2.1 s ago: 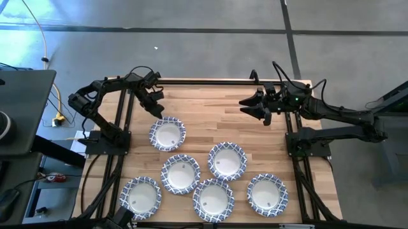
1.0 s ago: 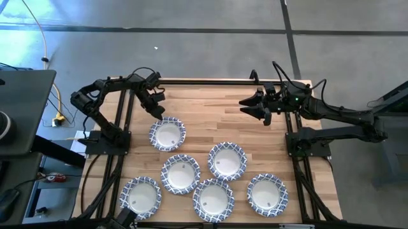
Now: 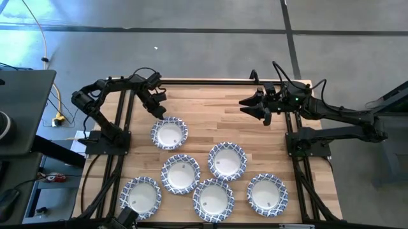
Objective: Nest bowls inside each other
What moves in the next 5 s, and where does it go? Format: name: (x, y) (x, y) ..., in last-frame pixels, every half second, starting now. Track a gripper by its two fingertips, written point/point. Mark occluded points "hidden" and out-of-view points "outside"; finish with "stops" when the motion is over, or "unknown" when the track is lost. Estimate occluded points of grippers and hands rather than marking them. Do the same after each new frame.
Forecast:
blue patterned paper bowl: (170, 133) (171, 133) (174, 132) (183, 125) (196, 126) (210, 137) (220, 150) (228, 157) (231, 159) (228, 160) (228, 160)
robot's left gripper: (162, 119)/(163, 120) (163, 120)/(163, 120) (166, 119)/(166, 119) (173, 109)/(174, 109) (186, 112)/(186, 112) (200, 122)/(200, 122) (212, 135)/(212, 135) (217, 142)/(217, 142) (222, 146)/(222, 146) stops
robot's right gripper: (241, 109)/(239, 103) (240, 110)/(239, 104) (240, 110)/(239, 104) (240, 108)/(240, 102) (240, 102)/(241, 97) (242, 96)/(243, 90) (242, 97)/(243, 91) stops

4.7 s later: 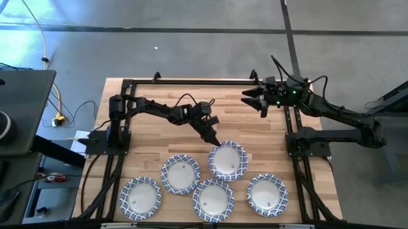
robot's left gripper: (220, 145)/(221, 146) (219, 141)/(221, 144) (213, 141)/(215, 144) (186, 142)/(187, 146) (181, 145)/(181, 148) (180, 147)/(180, 150) (182, 150)/(181, 153) (180, 153)/(180, 156) (181, 156)/(181, 158) (180, 159)/(179, 162) (181, 159)/(181, 159)
robot's right gripper: (241, 100)/(242, 94) (241, 100)/(242, 94) (242, 106)/(242, 101) (242, 115)/(242, 110) (242, 114)/(242, 109) (242, 113)/(242, 108) (247, 109)/(244, 103) (261, 104)/(257, 97) stops

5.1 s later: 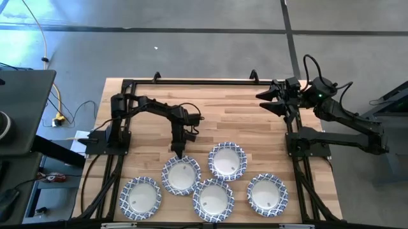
blue patterned paper bowl: (181, 175) (182, 170) (196, 159) (206, 157) (216, 156) (226, 154) (227, 158) stops
robot's left gripper: (181, 159)/(181, 159) (181, 155)/(181, 155) (194, 143)/(194, 143) (209, 132)/(209, 132) (217, 133)/(217, 133) (218, 141)/(218, 141) (218, 145)/(219, 146) (215, 139)/(219, 145) (214, 139)/(218, 146) (216, 142)/(220, 150) (213, 139)/(217, 147)

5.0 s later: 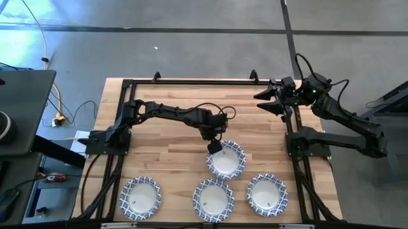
blue patterned paper bowl: (226, 160) (224, 158) (221, 155) stops
blue patterned paper bowl: (226, 160) (223, 157) (221, 155) stops
blue patterned paper bowl: (226, 161) (223, 158) (221, 156) stops
robot's left gripper: (213, 139)/(217, 147) (206, 131)/(209, 140) (207, 130)/(210, 137) (185, 108)/(189, 116) (181, 107)/(184, 115) (166, 135)/(164, 144) (153, 154)/(150, 163) (151, 162)/(148, 171) (150, 170)/(147, 178) (150, 174)/(147, 181) (150, 175)/(148, 182)
robot's right gripper: (257, 105)/(254, 98) (258, 102)/(255, 95) (258, 102)/(255, 95) (258, 109)/(255, 103) (260, 127)/(260, 124) (260, 134)/(260, 130) (257, 128)/(255, 123) (258, 123)/(255, 118) (264, 120)/(259, 115) (268, 118)/(262, 112) (268, 118)/(262, 112)

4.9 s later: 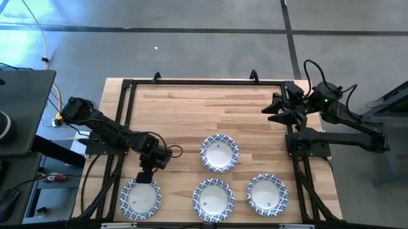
blue patterned paper bowl: (140, 198) (140, 198) (140, 199) (142, 200) (151, 197) (175, 177) (199, 160) (209, 164) stops
robot's left gripper: (150, 175)/(148, 182) (150, 178)/(148, 185) (148, 183)/(147, 186) (147, 185)/(147, 186) (154, 182)/(154, 182) (177, 163)/(177, 163) (195, 141)/(195, 142) (211, 140)/(212, 142) (208, 141)/(208, 143) (204, 139)/(204, 144) (202, 144)/(202, 149)

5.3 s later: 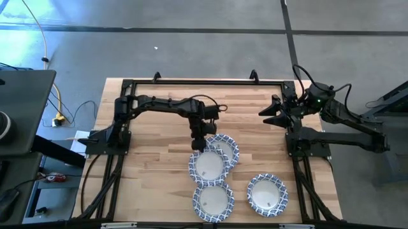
blue patterned paper bowl: (209, 165) (208, 165) (207, 163) (215, 155) (222, 148) (220, 152) stops
robot's left gripper: (202, 148)/(202, 153) (202, 153)/(202, 154) (203, 151)/(203, 151) (212, 135)/(212, 135) (212, 139)/(212, 139) (211, 142)/(211, 142) (210, 138)/(213, 143) (205, 126)/(209, 132) (195, 145)/(197, 153) (197, 162)/(198, 170) (203, 172)/(206, 180)
robot's right gripper: (264, 121)/(259, 115) (264, 121)/(259, 115) (263, 122)/(259, 115) (263, 121)/(259, 115) (263, 121)/(259, 114) (263, 122)/(259, 115) (263, 123)/(259, 116) (263, 123)/(259, 116) (263, 125)/(259, 119) (267, 124)/(263, 117) (276, 122)/(272, 114)

